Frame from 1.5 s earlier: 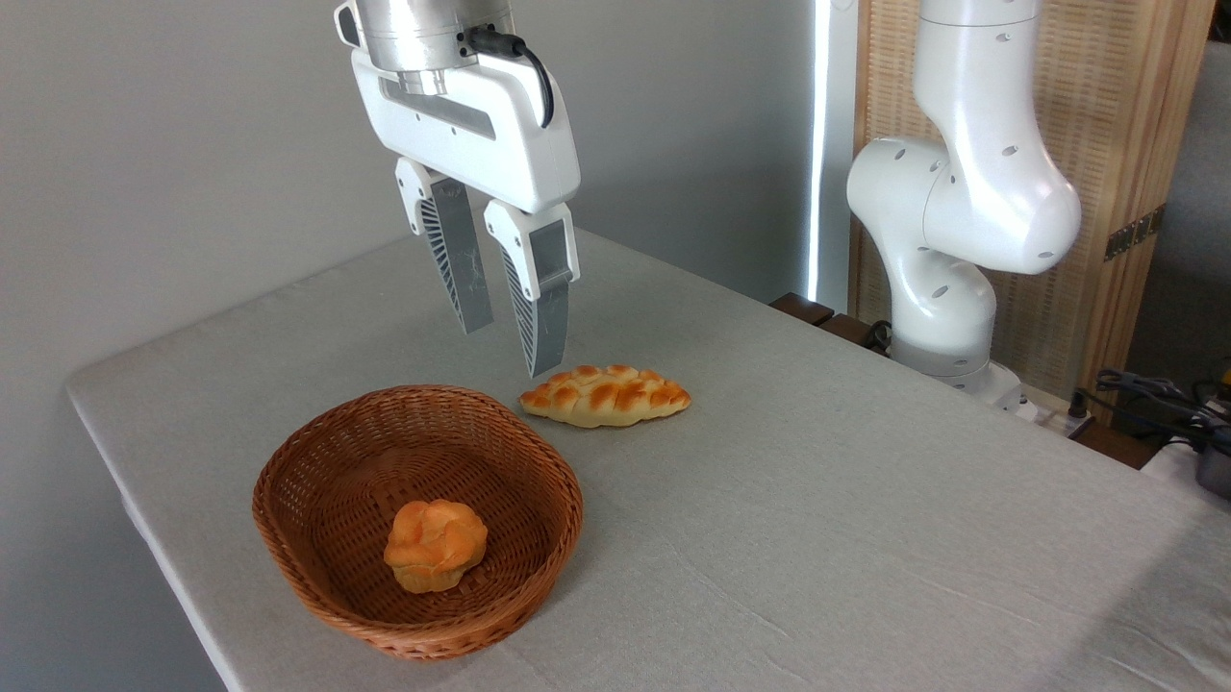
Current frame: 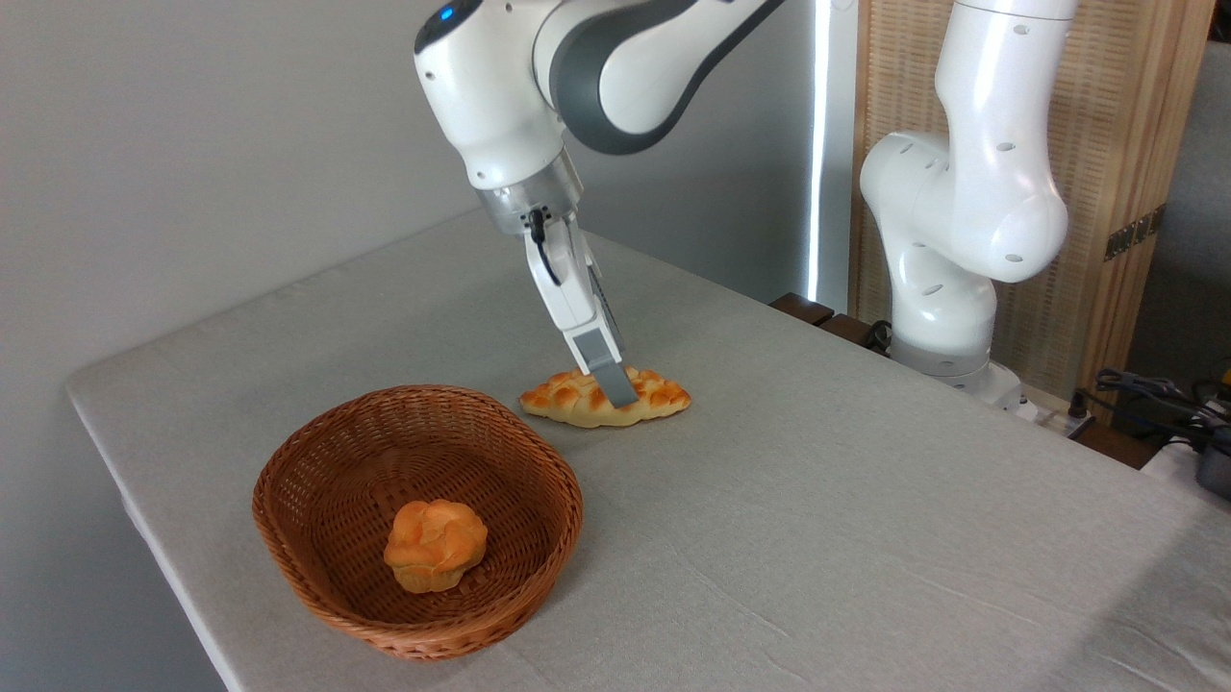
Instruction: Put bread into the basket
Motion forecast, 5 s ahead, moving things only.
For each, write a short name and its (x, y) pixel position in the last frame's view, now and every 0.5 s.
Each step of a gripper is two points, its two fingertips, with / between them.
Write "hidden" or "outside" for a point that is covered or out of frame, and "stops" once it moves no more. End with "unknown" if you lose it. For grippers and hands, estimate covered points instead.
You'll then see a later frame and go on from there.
long braided bread loaf: (606, 396) (602, 394) (599, 392) (566, 362) (486, 361) (398, 429) (379, 448) (392, 488) stops
white gripper with grey fingers: (625, 404)/(614, 359) (621, 404)/(610, 366) (616, 404)/(606, 373) (587, 376)/(577, 351) (523, 376)/(506, 349) (450, 440)/(415, 409) (425, 459)/(390, 423) (431, 469)/(381, 421) (459, 424)/(398, 374) (519, 394)/(450, 350) (531, 386)/(460, 342)

